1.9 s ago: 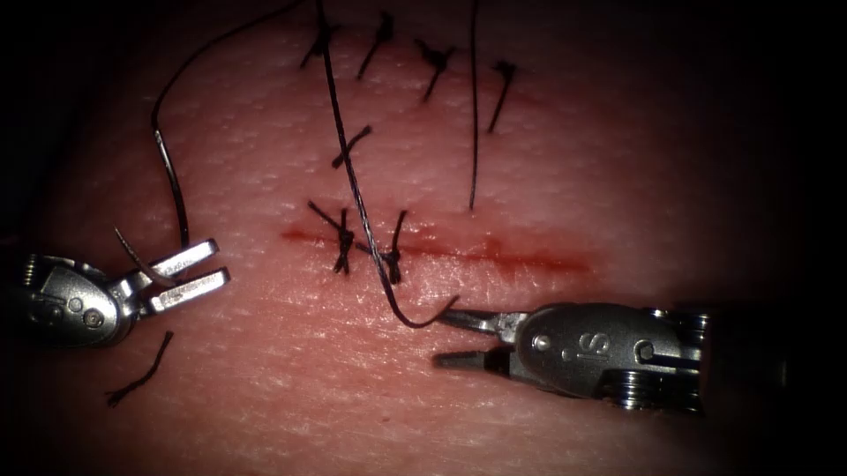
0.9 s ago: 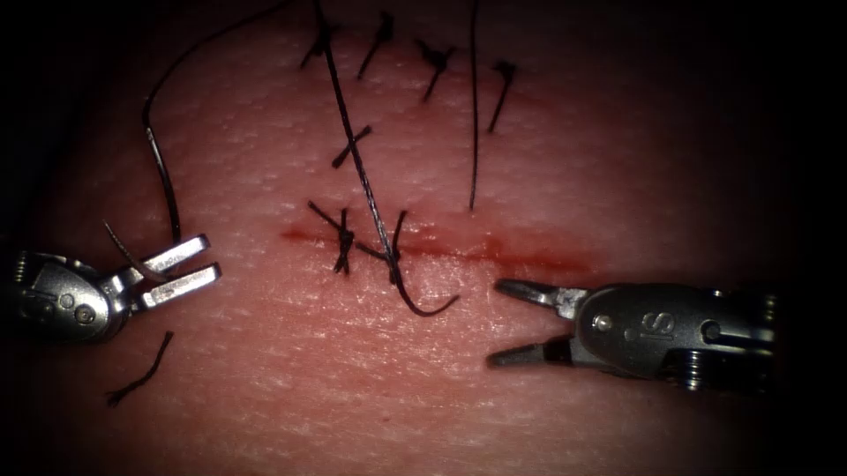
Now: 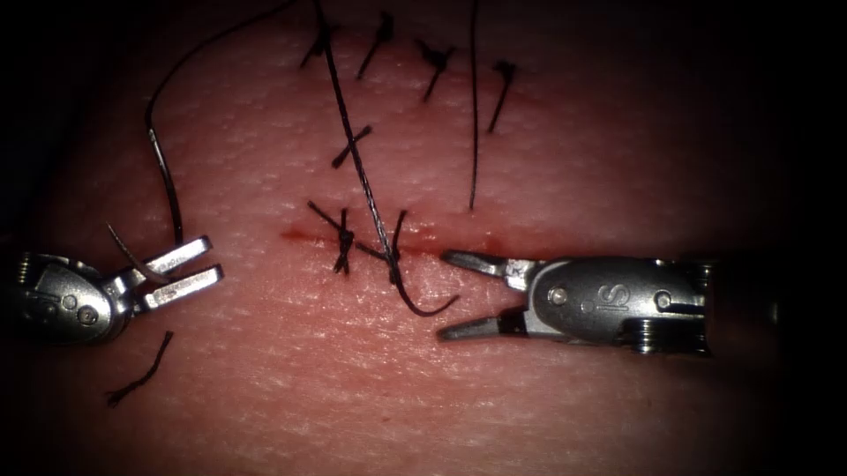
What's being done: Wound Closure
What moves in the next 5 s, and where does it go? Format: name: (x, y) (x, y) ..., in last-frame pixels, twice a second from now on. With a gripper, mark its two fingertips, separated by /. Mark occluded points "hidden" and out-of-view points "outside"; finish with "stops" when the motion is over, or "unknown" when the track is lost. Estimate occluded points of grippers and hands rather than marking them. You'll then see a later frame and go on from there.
curved suture needle: (156, 219) (158, 219) (160, 219) (162, 219) (163, 219) (163, 219) (125, 208) (61, 188) (11, 172) hidden hidden
black suture thread: (351, 138) (353, 135) (356, 133) (364, 132) (362, 162) (349, 203) (331, 225) (311, 236) (286, 245) (254, 245) (256, 242)
left gripper: (209, 243)/(221, 272) (211, 244)/(223, 272) (212, 244)/(224, 272) (214, 244)/(226, 272) (214, 243)/(227, 272) (214, 243)/(227, 272) (175, 225)/(187, 254) (110, 196)/(122, 224) (52, 170)/(65, 197) (32, 160)/(45, 187) (59, 167)/(71, 194)
right gripper: (442, 255)/(438, 335) (438, 266)/(435, 319) (434, 276)/(433, 304) (427, 290)/(426, 305) (409, 361)/(407, 376) outside outside outside outside (699, 419)/(688, 474) outside

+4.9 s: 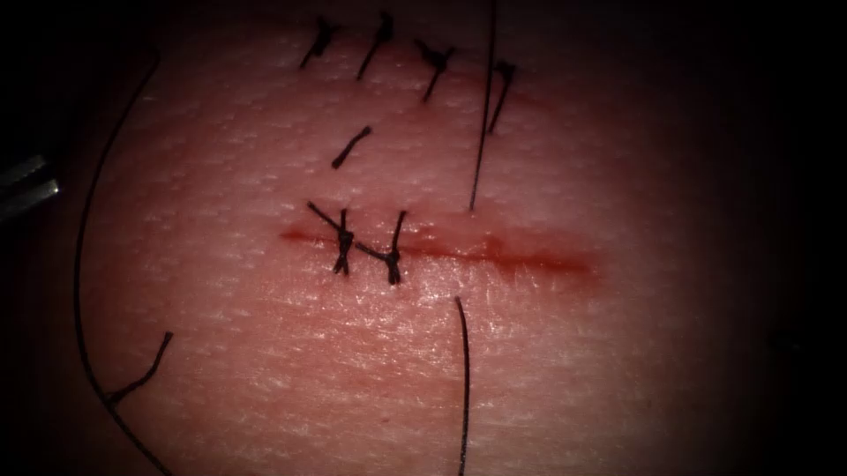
curved suture needle: hidden (71, 169) (86, 173) (89, 176) (91, 177) (93, 177) (99, 179) stops
black suture thread: (254, 245) (265, 231) (265, 227) (265, 227) (268, 229) (271, 230) (250, 228) (253, 220) (256, 214) stops
left gripper: (44, 161)/(57, 188) (118, 190)/(130, 219) (136, 198)/(150, 226) (140, 201)/(153, 229) (142, 202)/(155, 229) (144, 202)/(156, 230) (150, 205)/(162, 233) stops
right gripper: outside (527, 280)/(527, 366) (445, 287)/(449, 372) (427, 276)/(431, 360) (425, 294)/(427, 343) (423, 312)/(423, 327) (401, 415)/(399, 430) outside outside outside outside

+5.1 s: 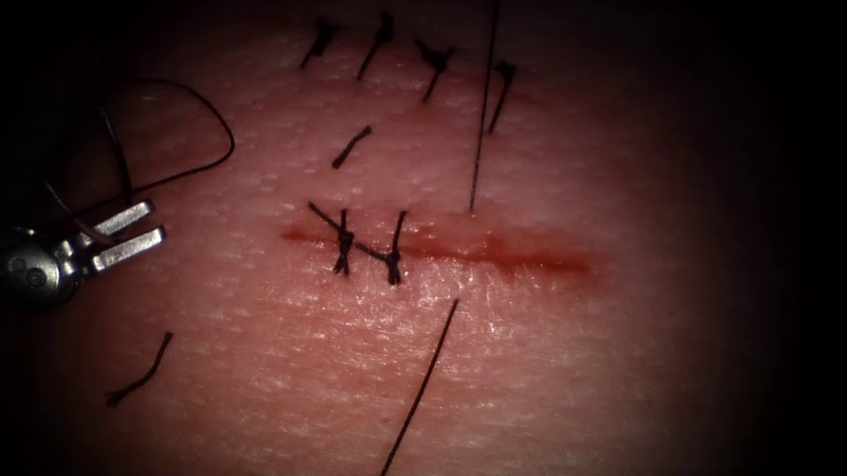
right gripper: outside (569, 320)/(568, 413) (467, 279)/(466, 365) (438, 270)/(438, 354) (427, 299)/(427, 316) (425, 312)/(424, 328) (418, 380)/(417, 396) outside outside outside outside

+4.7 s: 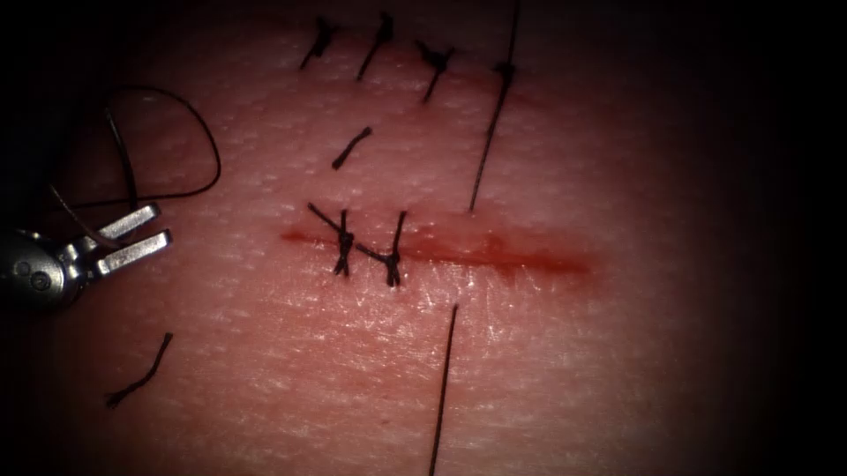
right gripper: outside outside (551, 309)/(555, 399) (488, 267)/(489, 351) (447, 272)/(449, 345) (427, 297)/(426, 327) (426, 324)/(425, 344) (418, 383)/(418, 400) (401, 465)/(401, 474) outside outside

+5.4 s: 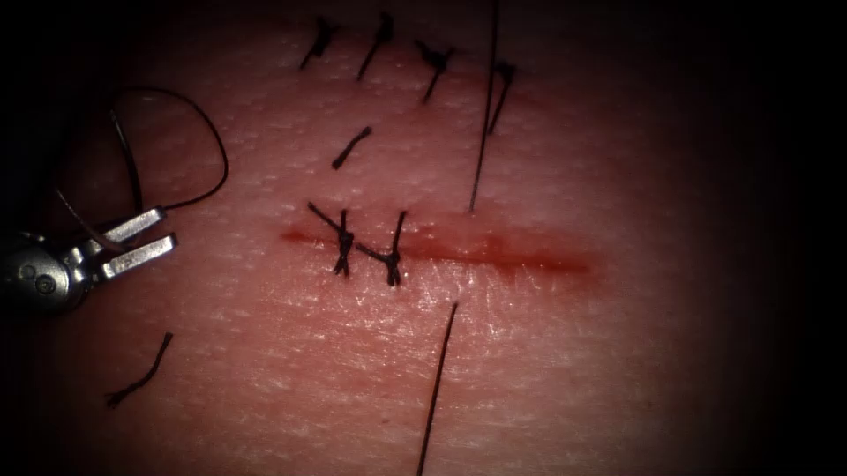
curved suture needle: (112, 185) (115, 186) (119, 189) (197, 148) (206, 150) (215, 152) (219, 155) (222, 157) stops
black suture thread: (270, 214) (270, 214) (273, 216) (302, 198) (307, 199) (312, 199) stops
left gripper: (163, 213)/(175, 241) (164, 214)/(177, 242) (169, 217)/(183, 245) (245, 180)/(255, 209) (255, 187)/(265, 216) (266, 194)/(275, 223) (271, 199)/(280, 229) (273, 202)/(283, 231) stops
right gripper: outside outside (562, 311)/(556, 401) (495, 292)/(491, 379) (465, 293)/(462, 357) (435, 293)/(434, 335) (426, 297)/(425, 317) (427, 294)/(426, 311) (418, 313)/(417, 329) (402, 430)/(401, 446) outside

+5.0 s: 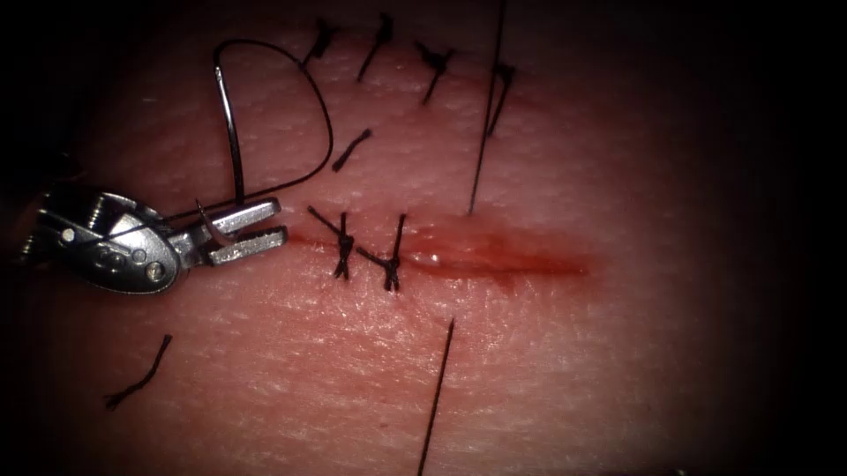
right gripper: outside outside outside (581, 406)/(572, 474) (519, 348)/(515, 426) (452, 298)/(452, 382) (429, 312)/(426, 348) (441, 312)/(439, 331) (404, 426)/(402, 444) outside outside

